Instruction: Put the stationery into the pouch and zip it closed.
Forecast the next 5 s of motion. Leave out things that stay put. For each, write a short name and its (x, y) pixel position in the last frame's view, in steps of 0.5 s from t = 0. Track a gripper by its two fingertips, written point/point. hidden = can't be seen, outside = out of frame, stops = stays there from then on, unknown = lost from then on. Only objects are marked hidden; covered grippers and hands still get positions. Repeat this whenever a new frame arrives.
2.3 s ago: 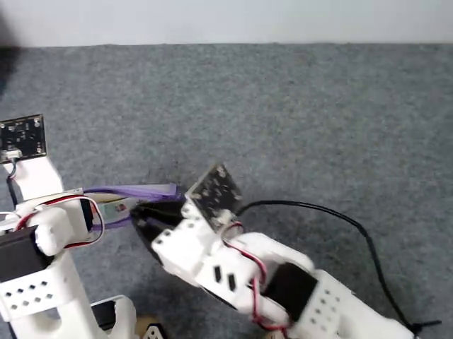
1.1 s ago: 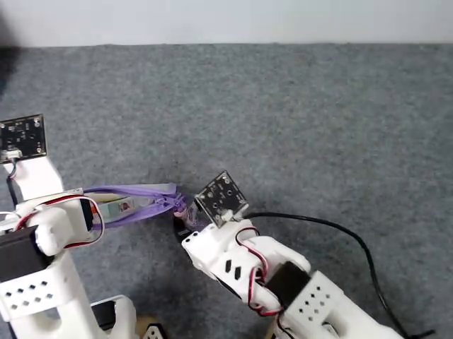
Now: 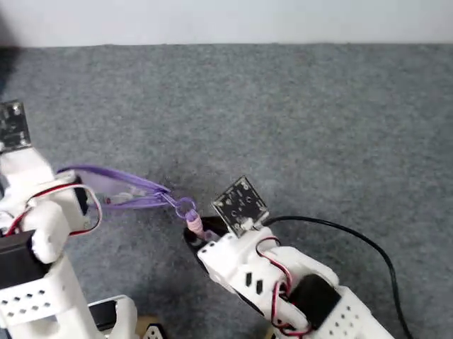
purple mesh zipper pouch: (110, 189) (195, 175) (211, 187) (209, 182) (208, 169) (223, 175) (235, 185) (242, 183) (233, 180) (224, 176) (222, 178)
green and white glue stick: (120, 197) (183, 162) hidden hidden hidden hidden hidden (244, 230) hidden hidden hidden
cream and white pen: hidden hidden hidden hidden (204, 198) (216, 174) (225, 176) (228, 184) hidden hidden hidden
left gripper: (55, 177)/(62, 178) (148, 131)/(157, 133) (167, 159)/(184, 160) (150, 147)/(201, 159) (147, 141)/(197, 155) (158, 145)/(177, 153) (162, 151)/(189, 163) (169, 174)/(214, 196) (187, 182)/(235, 207) (204, 188)/(249, 210) (198, 191)/(244, 215)
right gripper: (185, 230)/(197, 220) (205, 240)/(228, 230) (221, 225)/(249, 214) (229, 188)/(259, 185) (225, 140)/(245, 135) (229, 175)/(250, 167) (241, 201)/(258, 190) (257, 201)/(271, 191) (253, 193)/(269, 179) (244, 189)/(261, 175) (242, 188)/(258, 175)

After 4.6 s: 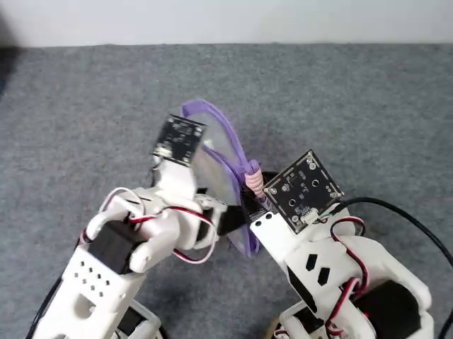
purple mesh zipper pouch: (222, 175) (222, 178) (222, 181) (219, 182) (211, 181) (207, 179) (212, 170) (215, 162) (216, 157) (214, 160) (210, 171)
cream and white pen: hidden hidden (221, 169) (219, 169) (214, 169) (213, 167) (220, 163) (223, 160) (223, 157) hidden hidden
left gripper: (207, 189)/(252, 210) (195, 192)/(241, 216) (183, 196)/(231, 222) (190, 202)/(234, 229) (186, 190)/(230, 210) (183, 188)/(214, 201) (186, 183)/(204, 191) (191, 179)/(206, 185) (194, 177)/(207, 182) (189, 180)/(200, 184) (179, 191)/(189, 194)
right gripper: (242, 188)/(259, 174) (242, 188)/(258, 175) (243, 187)/(257, 176) (240, 187)/(254, 177) (231, 189)/(245, 178) (232, 194)/(244, 184) (236, 197)/(248, 187) (237, 198)/(248, 188) (240, 187)/(252, 176) (253, 124)/(268, 110) (263, 99)/(273, 89)

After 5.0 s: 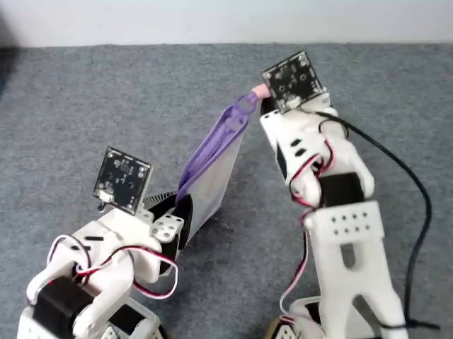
purple mesh zipper pouch: (210, 171) (214, 153) (219, 136) (220, 128) (214, 135) (252, 161) (270, 186) (272, 191) stops
green and white glue stick: hidden hidden hidden (194, 129) (200, 131) (228, 143) (246, 157) (249, 160) stops
cream and white pen: hidden hidden hidden (207, 160) (203, 169) (229, 182) (256, 196) (260, 198) stops
left gripper: (179, 191)/(189, 194) (169, 193)/(192, 200) (158, 195)/(196, 205) (151, 195)/(197, 206) (149, 190)/(197, 201) (135, 200)/(181, 203) (117, 207)/(163, 205) (110, 208)/(127, 210) (113, 206)/(118, 207) (128, 213)/(132, 214) (133, 219)/(137, 221)
right gripper: (263, 99)/(273, 89) (268, 101)/(277, 90) (273, 103)/(280, 92) (267, 117)/(276, 105) (245, 149)/(260, 136) (270, 180)/(301, 166) (301, 188)/(332, 182) (305, 206)/(319, 205) (301, 221)/(309, 221) (291, 229)/(298, 228) (288, 245)/(293, 244)

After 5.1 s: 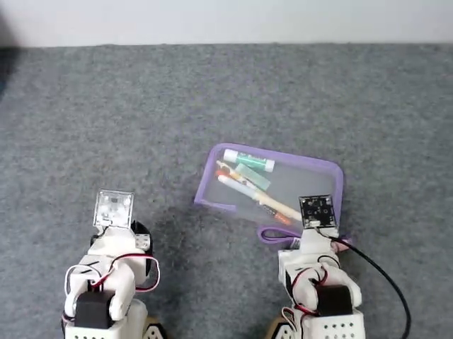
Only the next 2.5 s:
left gripper: (133, 220)/(137, 222) (139, 229)/(144, 230) stops

